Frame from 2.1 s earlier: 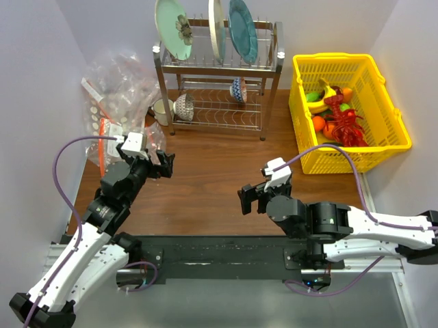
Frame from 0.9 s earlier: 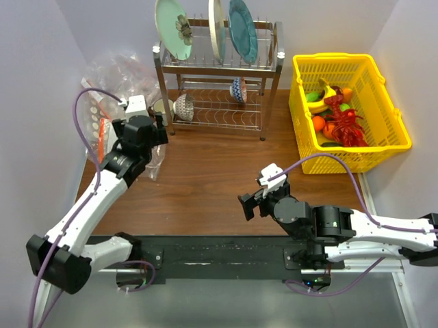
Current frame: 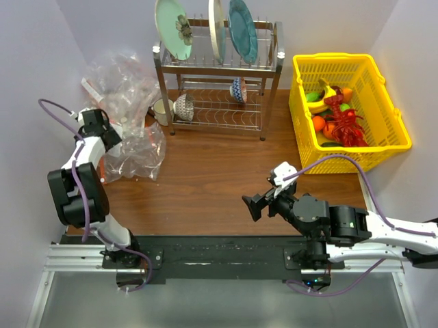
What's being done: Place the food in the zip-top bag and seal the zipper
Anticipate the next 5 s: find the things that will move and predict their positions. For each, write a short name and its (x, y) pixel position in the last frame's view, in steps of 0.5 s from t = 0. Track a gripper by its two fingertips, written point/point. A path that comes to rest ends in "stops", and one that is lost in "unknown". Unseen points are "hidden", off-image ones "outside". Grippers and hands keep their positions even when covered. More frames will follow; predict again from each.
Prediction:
clear zip-top bag with orange zipper: (131, 152) (138, 146) (144, 140) (176, 157) (194, 171) (201, 172) (205, 172) (206, 174) (210, 177) (205, 176) (198, 172)
robot's left gripper: (96, 152)/(113, 142) (107, 149)/(107, 149) (128, 135)/(128, 135) (157, 154)/(157, 154) (175, 165)/(175, 165) (181, 164)/(181, 164) (186, 165)/(186, 165) (179, 160)/(191, 161) (177, 149)/(190, 151) (184, 156)/(193, 159) (177, 157)/(177, 157)
robot's right gripper: (242, 196)/(265, 178) (241, 197)/(263, 179) (231, 199)/(254, 181) (203, 198)/(224, 181) (197, 152)/(213, 149) (174, 155)/(188, 154) (179, 153)/(189, 152) (192, 155)/(192, 155) (199, 158)/(199, 158) (198, 158)/(198, 158) (196, 158)/(203, 157)

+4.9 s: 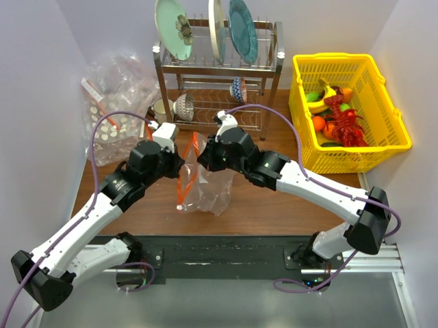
clear zip-top bag with orange zipper: (205, 177) (165, 151) (168, 181) (172, 178) (178, 176) (182, 175) (182, 171) (188, 170) (188, 175) (184, 176) (188, 175)
robot's left gripper: (183, 160)/(183, 160) (166, 141)/(166, 141) (189, 178)/(189, 178) (195, 172)/(195, 172) (194, 171)/(194, 171) (188, 168)/(191, 169) (194, 173)/(206, 178) (191, 170)/(193, 171) (189, 166)/(189, 166) (174, 163)/(174, 163) (186, 170)/(186, 170)
robot's right gripper: (198, 159)/(199, 159) (190, 162)/(206, 158) (201, 183)/(213, 179) (198, 186)/(209, 184) (205, 184)/(205, 184) (211, 181)/(211, 181) (207, 177)/(207, 177) (208, 178)/(208, 178) (222, 187)/(222, 187) (219, 186)/(219, 186) (218, 184)/(218, 184)

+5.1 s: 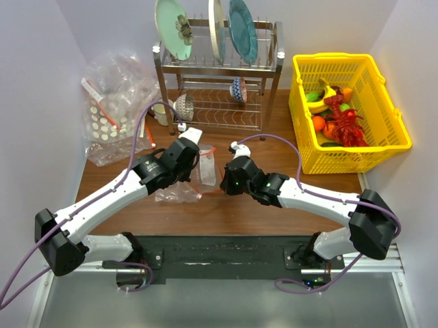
clear zip-top bag with orange zipper: (189, 174) (190, 172) (192, 166) (194, 161) (197, 159) (200, 161) (201, 162) (201, 161) stops
red toy lobster: (346, 126) (346, 126) (346, 126) (346, 126) (346, 126) (346, 126) (346, 126) (346, 124) (348, 124) (341, 120) (347, 105)
robot's left gripper: (184, 169)/(184, 169) (180, 162)/(180, 162) (189, 159)/(189, 159) (194, 155)/(194, 155) (196, 158)/(196, 158) stops
robot's right gripper: (222, 185)/(222, 185) (226, 184)/(231, 183) (223, 170)/(233, 168) (264, 127)/(280, 128) (320, 97)/(336, 103) (320, 97)/(342, 105) (320, 100)/(340, 106) (349, 92)/(352, 93) (335, 98)/(339, 99) (319, 92)/(324, 93) (339, 78)/(344, 79)

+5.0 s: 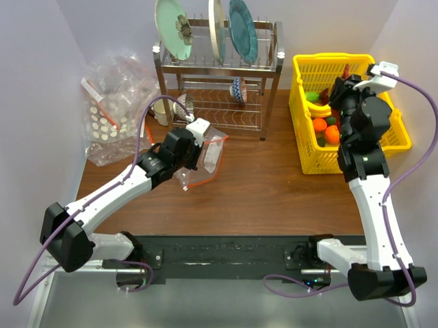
clear zip-top bag with orange zipper: (201, 158) (201, 158) (201, 157) (200, 156) (200, 155) (199, 153) (201, 151) (211, 147) (220, 152) (223, 161) (218, 161)
red toy lobster: (348, 104) (328, 84) (288, 88) (266, 102) (268, 114) (263, 130) (267, 134) (266, 136) (266, 134) (266, 135) (264, 139)
robot's left gripper: (198, 155)/(198, 155) (197, 155)/(197, 155) (197, 155)/(197, 155) (197, 154)/(197, 154) (198, 155)/(198, 155) (196, 150)/(196, 150) (199, 146)/(199, 146) (207, 145)/(207, 145) (217, 149)/(217, 149) (227, 157)/(227, 157) (234, 153)/(234, 153)
robot's right gripper: (339, 77)/(345, 79) (340, 55)/(345, 55) (307, 66)/(308, 66) (296, 73)/(295, 73) (298, 89)/(298, 88) (289, 99)/(288, 100) (296, 103)/(296, 106) (295, 107)/(294, 110) (298, 105)/(297, 109) (300, 109)/(299, 112) (294, 116)/(294, 119)

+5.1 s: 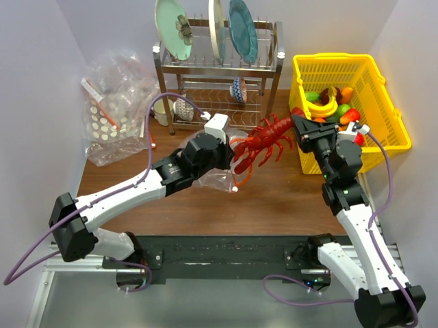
clear zip-top bag with orange zipper: (217, 161) (236, 153) (252, 147) (257, 146) (255, 146) (248, 152) (248, 154) (252, 153) (251, 154) (254, 156) (257, 158)
red toy lobster: (264, 139) (268, 135) (275, 133) (276, 136) (271, 142) (271, 149) (275, 149) (277, 145) (278, 143) (278, 143) (282, 140)
robot's left gripper: (234, 152)/(234, 152) (244, 147)/(244, 147) (250, 136)/(250, 136) (253, 136)/(253, 136) (251, 134)/(251, 134) (253, 134)/(253, 134) (254, 136)/(254, 136) (261, 148)/(261, 148) (260, 149)/(260, 149) (260, 150)/(260, 150) (270, 149)/(270, 149)
robot's right gripper: (293, 116)/(293, 119) (293, 115)/(293, 118) (302, 115)/(303, 116) (300, 114)/(301, 114) (294, 119)/(295, 119) (285, 128)/(286, 129) (295, 124)/(297, 125) (298, 124)/(299, 126) stops

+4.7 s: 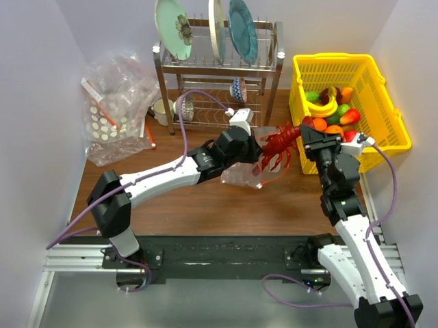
clear zip-top bag with orange zipper: (254, 159) (259, 157) (255, 151) (210, 123) (186, 133) (179, 141) (172, 140) (165, 139) (167, 140) (172, 140) (183, 142)
red toy lobster: (278, 143) (285, 137) (297, 134) (270, 140) (237, 167) (226, 179) (223, 181) (219, 183) (218, 183) (217, 181) (224, 182)
robot's left gripper: (262, 150)/(262, 150) (270, 148)/(270, 148) (244, 146)/(244, 146) (200, 121)/(200, 121) (170, 129)/(170, 129) (167, 138)/(167, 138) (162, 137)/(162, 137) (143, 134)/(143, 134) (147, 137)/(147, 137) (151, 138)/(151, 138) (163, 141)/(163, 141)
robot's right gripper: (301, 125)/(302, 128) (302, 123)/(303, 125) (328, 117)/(329, 118) (296, 111)/(298, 112) (228, 144)/(230, 145) (222, 148)/(238, 150) (239, 196)/(255, 193) (239, 213)/(252, 209) (232, 209)/(247, 203) (227, 205)/(240, 200) (237, 199)/(245, 196)

